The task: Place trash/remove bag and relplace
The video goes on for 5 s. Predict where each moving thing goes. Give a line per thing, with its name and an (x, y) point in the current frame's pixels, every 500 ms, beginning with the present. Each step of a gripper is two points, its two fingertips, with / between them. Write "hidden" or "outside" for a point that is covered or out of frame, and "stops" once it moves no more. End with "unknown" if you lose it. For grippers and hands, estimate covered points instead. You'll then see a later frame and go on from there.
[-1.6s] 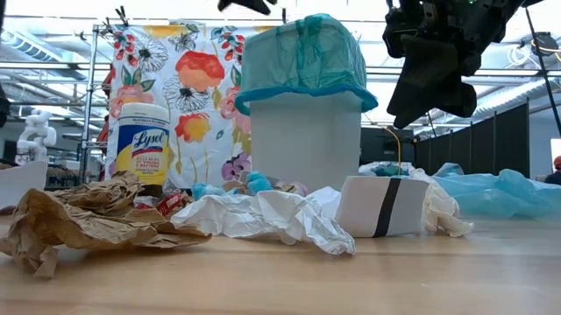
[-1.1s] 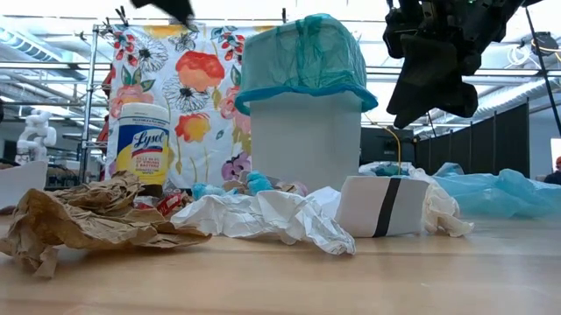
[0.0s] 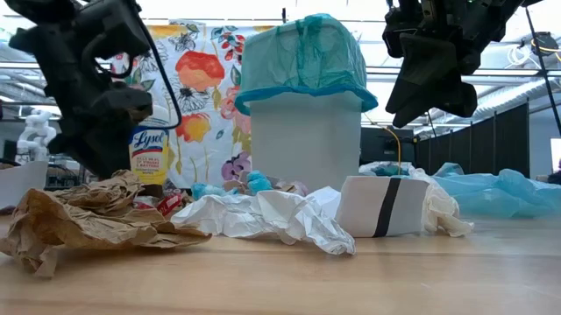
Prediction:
small brown paper scrap: (145, 192) (146, 190) (158, 144) (186, 46) (233, 4) (301, 17) hidden hidden hidden hidden hidden
robot's left gripper: (117, 188)/(127, 184) (117, 215)/(121, 215) (134, 157)/(134, 157) (186, 39)/(186, 39) (261, 6)/(261, 5) (293, 29)/(298, 20) (256, 17)/(262, 6) (193, 21)/(199, 10) (160, 114)/(168, 104) (145, 134)/(154, 125) (145, 134)/(153, 125)
robot's right gripper: (390, 113)/(396, 125) (390, 113)/(396, 125) (410, 136)/(415, 146) (431, 164)/(436, 176) (424, 159)/(429, 171) (423, 159)/(429, 171) (423, 159)/(429, 171) (423, 159)/(429, 171) (423, 158)/(428, 170) (416, 143)/(415, 155) (414, 127)/(406, 138)

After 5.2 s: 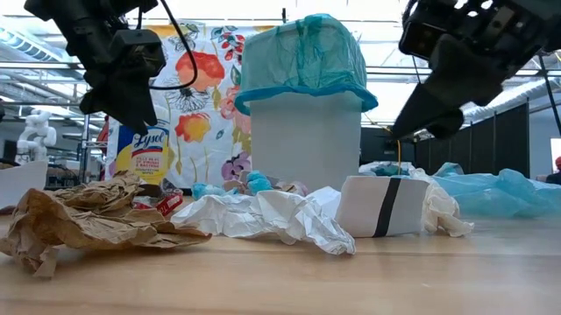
long twisted brown paper: hidden hidden hidden (376, 166) (440, 94) (402, 36) (342, 10) hidden hidden hidden hidden
white box with black stripe: (381, 207) (381, 207) (371, 207) (366, 205) stops
crumpled cream tissue: (430, 206) (430, 206) (428, 205) (432, 204) (445, 203) stops
robot's right gripper: (398, 124)/(392, 137) (341, 168)/(338, 169) (347, 222)/(349, 223) (410, 171)/(410, 171) (450, 101)/(450, 101) outside (328, 5)/(328, 5) (318, 30)/(328, 35) (358, 9)/(369, 18) (411, 66)/(424, 73) (407, 170)/(422, 176)

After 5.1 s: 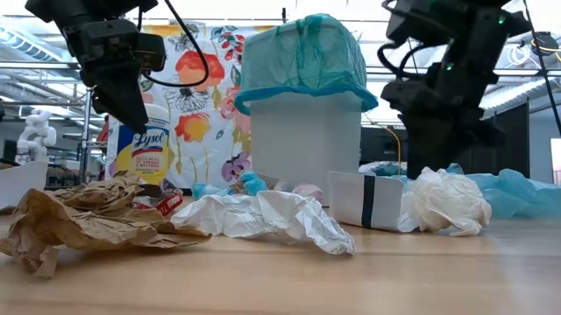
white paper scrap: hidden hidden hidden (422, 141) (396, 28) (332, 17) hidden hidden hidden hidden hidden
robot's left gripper: (142, 132)/(144, 123) (142, 132)/(144, 123) (142, 132)/(144, 123) (142, 133)/(143, 123) (144, 132)/(145, 123) (152, 127)/(154, 117) (152, 127)/(154, 117) (152, 127)/(154, 117) (150, 129)/(151, 119) (145, 130)/(146, 121) (145, 130)/(146, 120)
robot's right gripper: (410, 178)/(426, 183) (393, 191)/(407, 194) (407, 199)/(408, 199) (434, 125)/(434, 125) (404, 0)/(404, 0) (342, 14)/(342, 14) (317, 29)/(323, 33) (364, 7)/(373, 17) (407, 41)/(418, 47) (435, 128)/(449, 137) (448, 143)/(457, 156)

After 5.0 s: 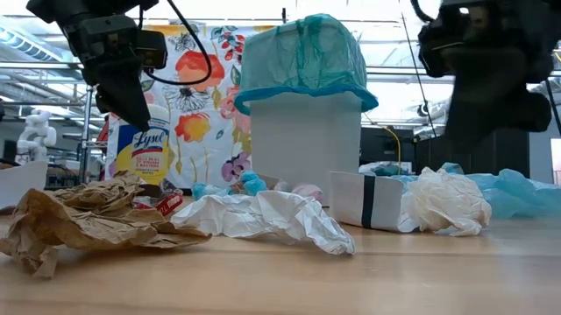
white box with black stripe: (368, 201) (368, 201) (358, 200) stops
crumpled cream tissue: (445, 203) (445, 203) (461, 185) (418, 90) (372, 0) hidden hidden hidden hidden hidden hidden
robot's left gripper: (145, 130)/(146, 120) (145, 130)/(146, 120) (147, 129)/(148, 119) (148, 129)/(149, 119) (159, 121)/(161, 110) (158, 122)/(160, 110) (146, 129)/(150, 117) (128, 132)/(134, 121) (98, 117)/(110, 102) (48, 142)/(69, 131) (20, 163)/(45, 156)
robot's right gripper: (448, 143)/(457, 156) (463, 163)/(459, 175) (472, 177)/(471, 177) (457, 33)/(457, 33) outside (319, 33)/(321, 35) (349, 22)/(356, 30) (415, 29)/(421, 35) (417, 100)/(423, 111) (428, 105)/(430, 117) (448, 100)/(448, 113)

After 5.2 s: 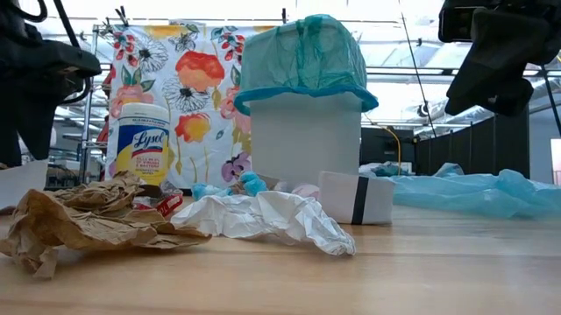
white cardboard piece: (18, 185) (18, 185) (25, 186) (36, 190) (41, 192) stops
robot's left gripper: (19, 165)/(42, 159) (30, 166)/(31, 165) (33, 168)/(33, 168) (42, 161)/(42, 161) (46, 160)/(46, 160) (52, 160)/(52, 160) (117, 75)/(117, 75) (199, 10)/(199, 10) (160, 42)/(166, 39) (106, 110)/(121, 103) (64, 159)/(81, 153)
robot's right gripper: (449, 99)/(449, 113) (452, 98)/(452, 112) (444, 99)/(445, 111) (450, 109)/(450, 119) (450, 109)/(450, 119) (450, 109)/(450, 119) (450, 110)/(450, 120) (447, 117)/(449, 126) stops

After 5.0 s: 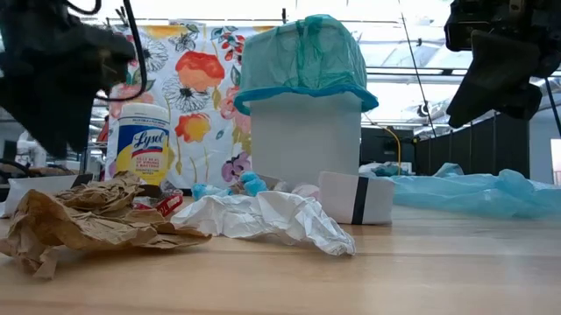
white cardboard piece: (41, 192) (49, 176) (127, 99) (235, 1) hidden hidden hidden hidden hidden hidden hidden
small light blue wad: (209, 194) (209, 194) (209, 194) (209, 194) (209, 194) (209, 194) (209, 194) (209, 194) (206, 195) (202, 197) (184, 160)
robot's left gripper: (64, 159)/(81, 153) (52, 192)/(54, 192) (140, 63)/(140, 63) outside (300, 11)/(303, 6) (275, 7)/outside (191, 16)/(197, 7) (192, 102)/(199, 93) (213, 172)/(218, 170) (215, 208)/(216, 208) (188, 151)/(188, 151)
robot's right gripper: (449, 116)/(452, 125) (450, 117)/(451, 126) (455, 159)/(457, 163) (441, 164)/(440, 177) (416, 160)/(417, 173) (417, 156)/(418, 170) (428, 153)/(428, 168) (432, 148)/(432, 165) (434, 148)/(434, 165) (434, 149)/(434, 166) (437, 158)/(438, 174)

